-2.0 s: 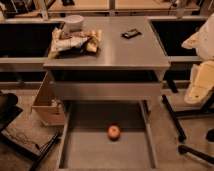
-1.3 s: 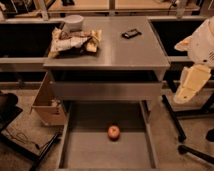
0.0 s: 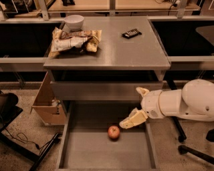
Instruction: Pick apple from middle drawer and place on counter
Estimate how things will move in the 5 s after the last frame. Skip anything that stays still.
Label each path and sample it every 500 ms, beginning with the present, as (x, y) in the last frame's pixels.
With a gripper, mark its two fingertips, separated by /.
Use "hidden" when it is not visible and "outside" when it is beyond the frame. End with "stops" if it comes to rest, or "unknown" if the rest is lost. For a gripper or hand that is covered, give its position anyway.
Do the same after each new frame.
robot gripper: (121, 125)/(137, 89) (116, 128)/(132, 94) (115, 133)/(128, 100) (115, 137)/(126, 106) (116, 137)/(128, 110) (116, 139)/(127, 110) (116, 140)/(125, 112) (116, 141)/(124, 112) (115, 142)/(121, 113) (113, 141)/(118, 117) (110, 139)/(114, 123)

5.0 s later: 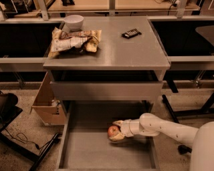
red apple: (114, 132) (114, 131) (117, 127) (122, 116) (126, 92) (130, 70) (133, 51) (133, 45) (137, 47) stops
robot gripper: (110, 139)/(114, 123) (110, 137)/(114, 123) (113, 134)/(116, 119) (118, 122)/(120, 108) (122, 99)/(125, 84) (126, 76)/(128, 62) (126, 56)/(130, 45) (126, 48)/(131, 38) (129, 49)/(133, 41) (130, 51)/(134, 42) (129, 53)/(135, 42)

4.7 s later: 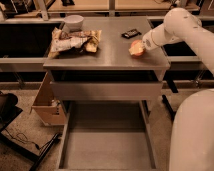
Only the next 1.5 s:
robot gripper: (130, 52)/(134, 43) (129, 53)/(135, 41) (125, 56)/(140, 37) (129, 51)/(148, 30)

